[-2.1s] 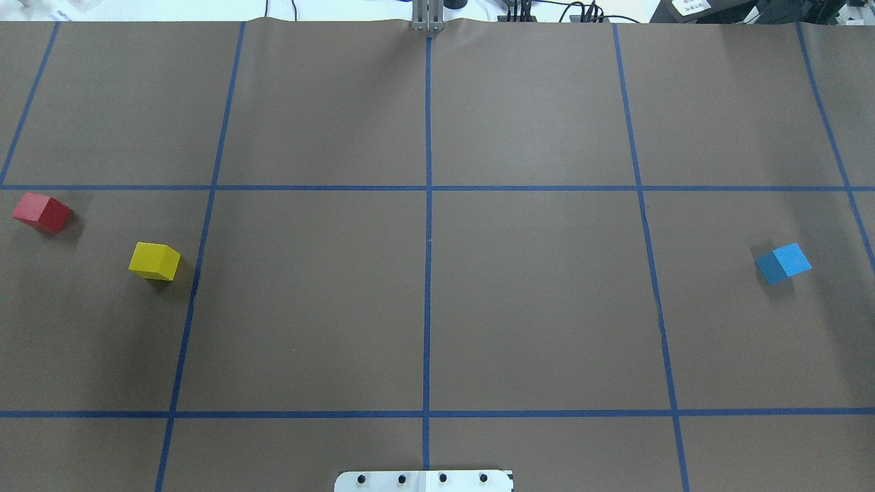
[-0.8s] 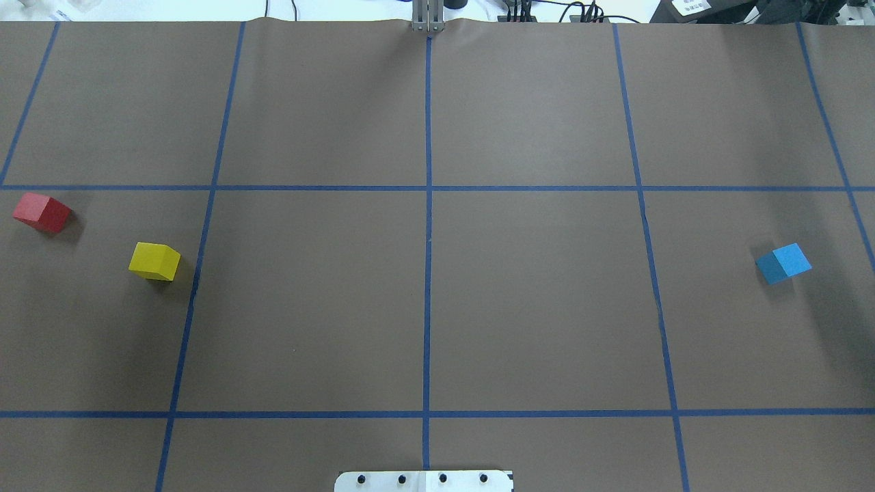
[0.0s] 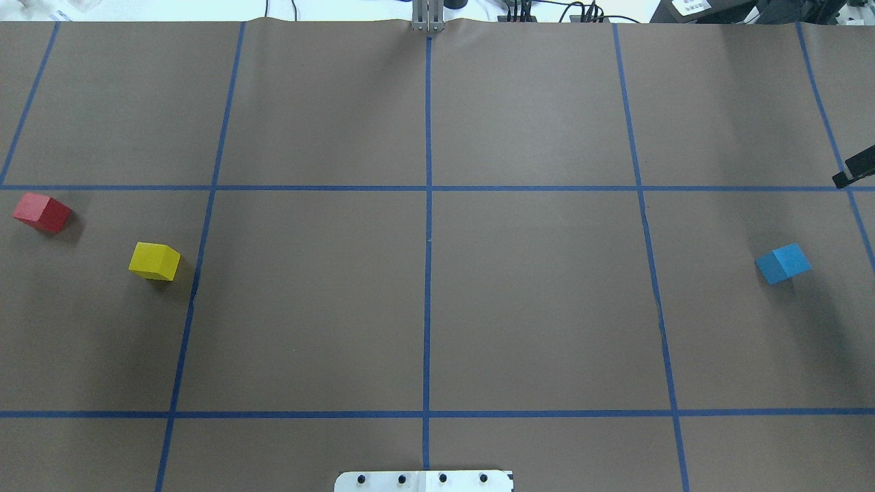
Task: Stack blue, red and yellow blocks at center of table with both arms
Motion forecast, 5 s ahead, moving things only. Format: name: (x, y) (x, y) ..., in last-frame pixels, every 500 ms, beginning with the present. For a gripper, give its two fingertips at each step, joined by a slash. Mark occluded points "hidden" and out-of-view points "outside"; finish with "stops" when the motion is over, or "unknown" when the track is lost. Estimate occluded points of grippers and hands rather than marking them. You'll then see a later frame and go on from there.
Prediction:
blue block: (783, 264) (783, 264) (783, 264) (783, 264) (783, 264) (777, 259) (729, 246) (620, 227) (511, 207) (458, 212) (433, 228)
robot's right gripper: (842, 184)/outside (790, 220)/(837, 212) (770, 251)/(816, 241) (778, 267)/(823, 254) (776, 277)/(819, 263) (773, 280)/(802, 270) (749, 251)/(771, 243) (640, 188)/(666, 183) (487, 201)/(517, 199) (426, 233)/(453, 231) (419, 239)/(446, 239)

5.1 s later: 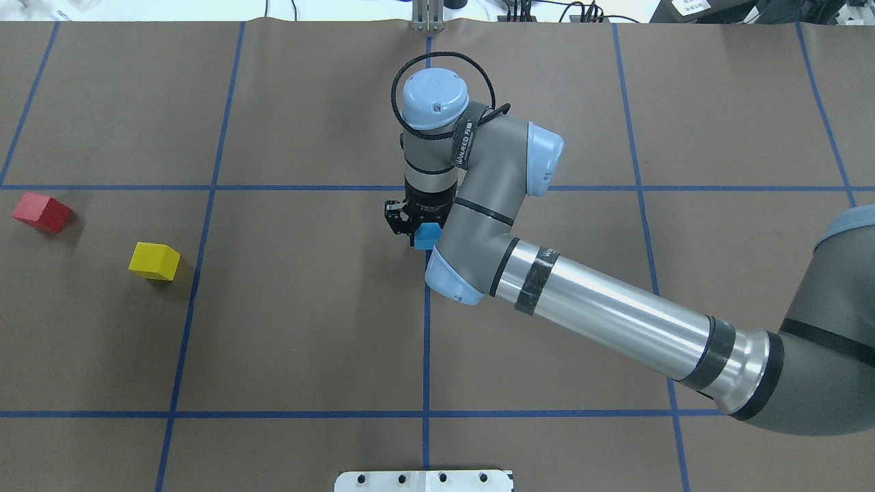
red block: (42, 213) (42, 213) (42, 213) (42, 213) (42, 213) (42, 213) (40, 212) (39, 212) (140, 205) (241, 199) (340, 194)
robot's left gripper: outside outside outside outside/(13, 162) (3, 181)/(51, 188) (18, 196)/(65, 204) (18, 202)/(62, 210) (35, 204)/(61, 208) (66, 166)/(96, 170) (178, 152)/(213, 155) (330, 194)/(363, 191)
robot's right gripper: (418, 240)/(445, 239) (408, 238)/(444, 238) (407, 221)/(456, 222) (462, 171)/(512, 171) (520, 154)/(569, 151) (538, 149)/(587, 146) (548, 144)/(598, 141) (571, 137)/(621, 134) (640, 126)/(689, 119) (720, 133)/(770, 124) (787, 131)/(839, 120)

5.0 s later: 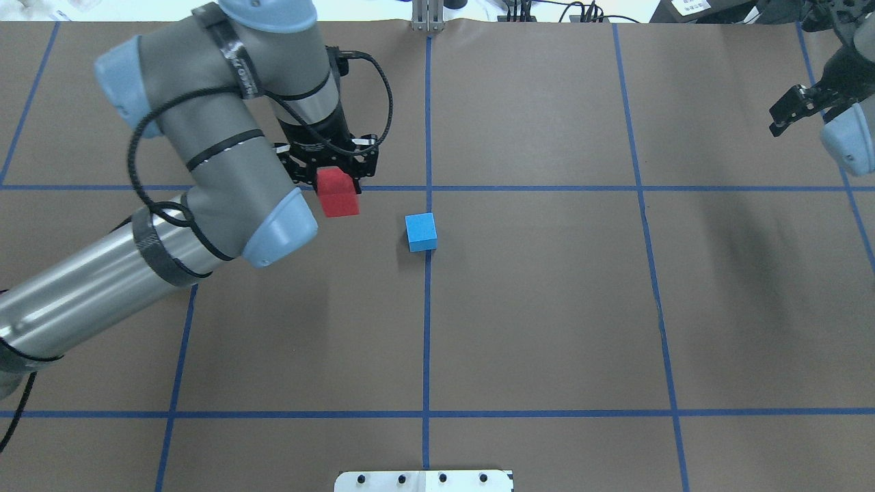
red block: (336, 193) (401, 218) (414, 222) stops
robot's left gripper: (323, 193)/(357, 190) (390, 217)/(421, 214) (402, 219)/(433, 216) (407, 224)/(437, 221) (408, 224)/(437, 222) (407, 223)/(437, 220) (408, 221)/(437, 219) (406, 220)/(436, 217) (405, 220)/(436, 217) (398, 217)/(449, 211) (378, 189)/(432, 181)
robot's right gripper: (784, 131)/(835, 121) (823, 129)/(874, 118) stops

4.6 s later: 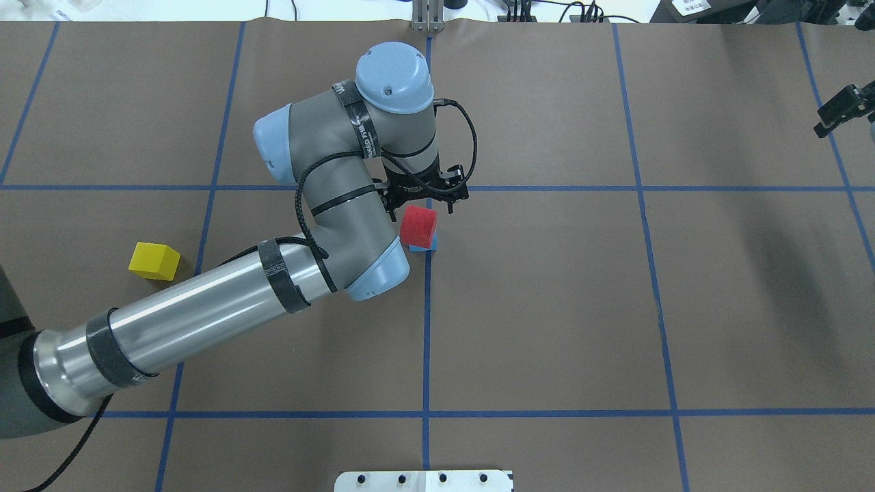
yellow block: (155, 261) (155, 261) hidden (155, 261) (155, 261) (155, 261) (155, 261) (155, 263) (184, 250) (258, 207) hidden
robot's left gripper: (398, 216)/(450, 209) (368, 187)/(423, 179) (219, 209)/(278, 214) (142, 234)/(196, 243) (131, 243)/(182, 251) (128, 245)/(179, 253) (130, 246)/(180, 254) (147, 249)/(179, 254) (167, 242)/(198, 246) (246, 195)/(280, 199) (356, 157)/(391, 160)

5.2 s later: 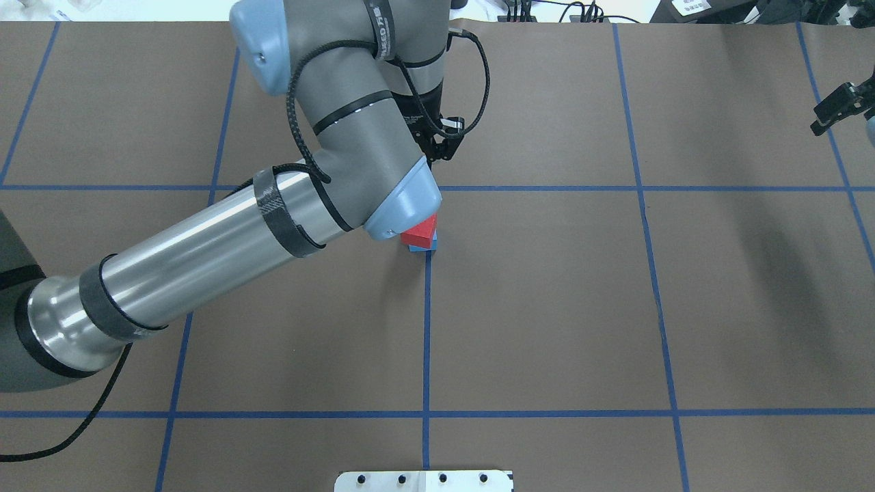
robot's left gripper: (391, 167)/(426, 170) (410, 193)/(443, 196) (405, 196)/(438, 199) (404, 198)/(436, 201) (406, 199)/(438, 202) (405, 200)/(437, 203) (396, 197)/(446, 201) (389, 186)/(446, 189) (249, 146)/(309, 157) outside/(40, 154) outside
robot's right gripper: (824, 130)/outside (825, 132)/outside (825, 131)/outside (825, 131)/outside (826, 132)/outside (826, 132)/outside (825, 132)/outside (826, 130)/outside (841, 137)/outside (865, 163)/outside outside

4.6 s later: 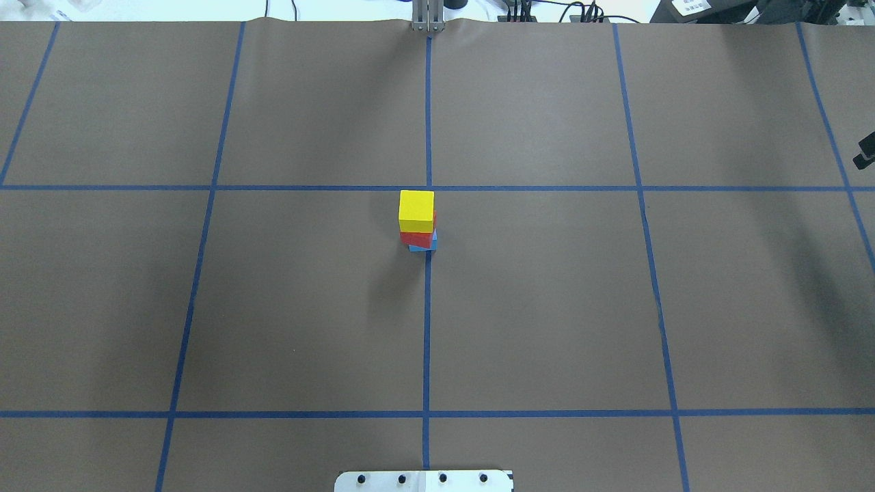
robot's left gripper: outside/(9, 155) outside outside outside outside outside outside outside outside outside outside
robot's right gripper: (868, 164)/outside outside outside outside outside outside outside outside stops

